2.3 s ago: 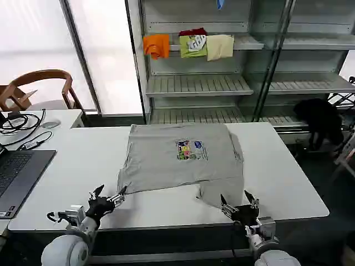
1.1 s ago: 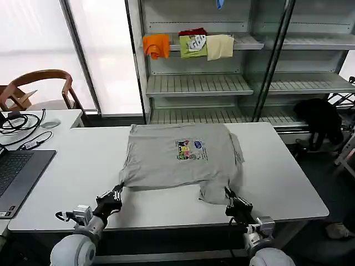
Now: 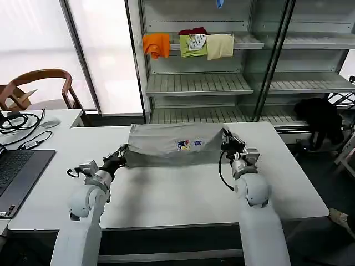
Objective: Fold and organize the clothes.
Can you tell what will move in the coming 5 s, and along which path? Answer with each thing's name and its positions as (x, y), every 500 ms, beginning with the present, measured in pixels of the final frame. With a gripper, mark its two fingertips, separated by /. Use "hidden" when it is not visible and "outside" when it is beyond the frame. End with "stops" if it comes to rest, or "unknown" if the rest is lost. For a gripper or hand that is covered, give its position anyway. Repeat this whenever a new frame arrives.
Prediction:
grey shirt: (181, 144) (181, 143) (182, 143) (183, 143) (183, 143) (183, 143) (182, 144) (179, 152) (172, 169) (168, 180) (166, 183)
robot's left gripper: (125, 144)/(125, 144) (119, 144)/(135, 142) (118, 148)/(135, 148) (122, 162)/(139, 163) (123, 163)/(139, 164) (133, 163)/(133, 163) (132, 160)/(132, 160) (124, 164)/(124, 164) (101, 190)/(101, 190) (80, 210)/(102, 210) (75, 179)/(98, 178)
robot's right gripper: (225, 124)/(225, 124) (217, 120)/(234, 120) (218, 134)/(235, 132) (230, 152)/(247, 150) (238, 155)/(238, 155) (234, 158)/(234, 158) (233, 157)/(233, 157) (234, 164)/(234, 164) (231, 188)/(231, 188) (226, 195)/(247, 193) (218, 153)/(239, 151)

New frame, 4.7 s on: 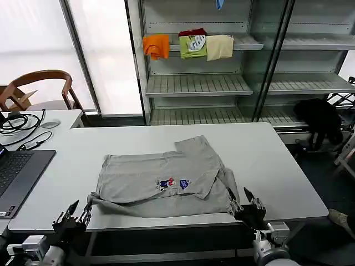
grey shirt: (166, 182) (165, 183) (165, 183) (165, 183) (164, 182) (164, 182) (161, 182) (162, 188) (162, 193) stops
robot's left gripper: (73, 202)/(96, 200) (81, 166)/(102, 165) (101, 151)/(119, 151) (102, 152)/(119, 153) (109, 156)/(110, 156) (110, 151)/(110, 151) (103, 150)/(103, 150) (96, 164)/(96, 164) (98, 178)/(99, 178) (86, 187)/(104, 187) (85, 194)/(104, 193)
robot's right gripper: (226, 179)/(248, 177) (211, 141)/(230, 139) (199, 135)/(215, 133) (202, 140)/(203, 140) (201, 143)/(201, 143) (201, 135)/(201, 135) (198, 141)/(198, 141) (210, 160)/(210, 160) (216, 174)/(216, 174) (216, 175)/(236, 173) (215, 162)/(234, 159)

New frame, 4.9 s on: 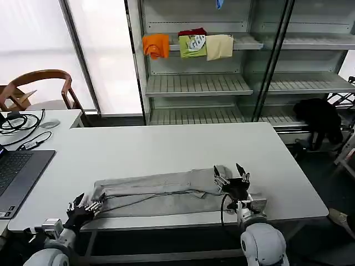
grey shirt: (163, 194) (163, 194) (163, 194) (121, 191) (90, 187) (95, 188) (108, 192) (113, 193) stops
robot's left gripper: (84, 193)/(103, 192) (101, 195)/(101, 195) (103, 193)/(103, 193) (65, 176)/(65, 176) (14, 150)/(14, 150) (103, 167)/(104, 167) (130, 178)/(150, 184) (125, 173)/(146, 176) (76, 179)/(96, 180) (83, 186)/(84, 186) (88, 187)/(88, 187)
robot's right gripper: (215, 163)/(235, 161) (216, 159)/(236, 156) (216, 157)/(237, 154) (215, 157)/(235, 154) (217, 162)/(237, 159) (223, 165)/(243, 162) (220, 165)/(240, 162) (218, 164)/(237, 161) stops

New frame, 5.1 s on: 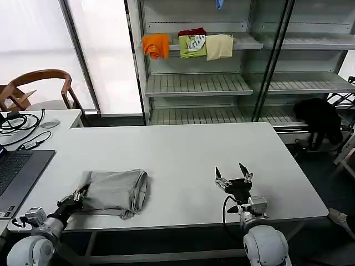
grey shirt: (111, 193) (50, 175) (50, 175) (97, 176) (128, 172) (147, 168) (146, 168) (147, 168) (151, 168) (174, 170) (179, 170)
robot's left gripper: (86, 186)/(86, 186) (30, 156)/(30, 156) (43, 153)/(43, 154) (122, 173)/(122, 173) (158, 159)/(175, 163) (156, 148)/(174, 148) (116, 142)/(135, 141) (94, 151)/(114, 148) (88, 157)/(108, 154) (95, 160)/(114, 157) (96, 163)/(115, 160)
robot's right gripper: (217, 165)/(237, 162) (213, 165)/(233, 162) (214, 172)/(234, 169) (217, 172)/(236, 169) (213, 170)/(233, 167) (194, 170)/(212, 169) (180, 168)/(180, 168) (176, 167)/(176, 167) (180, 165)/(180, 165) (200, 165)/(201, 166) (211, 167)/(229, 164)

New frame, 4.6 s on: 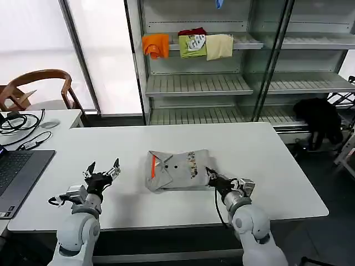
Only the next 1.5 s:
robot's left gripper: (96, 161)/(116, 158) (96, 163)/(115, 160) (99, 165)/(119, 163) (102, 164)/(122, 163)
robot's right gripper: (198, 165)/(213, 167) (215, 166)/(233, 162) (236, 165)/(256, 159) (242, 167)/(262, 161)

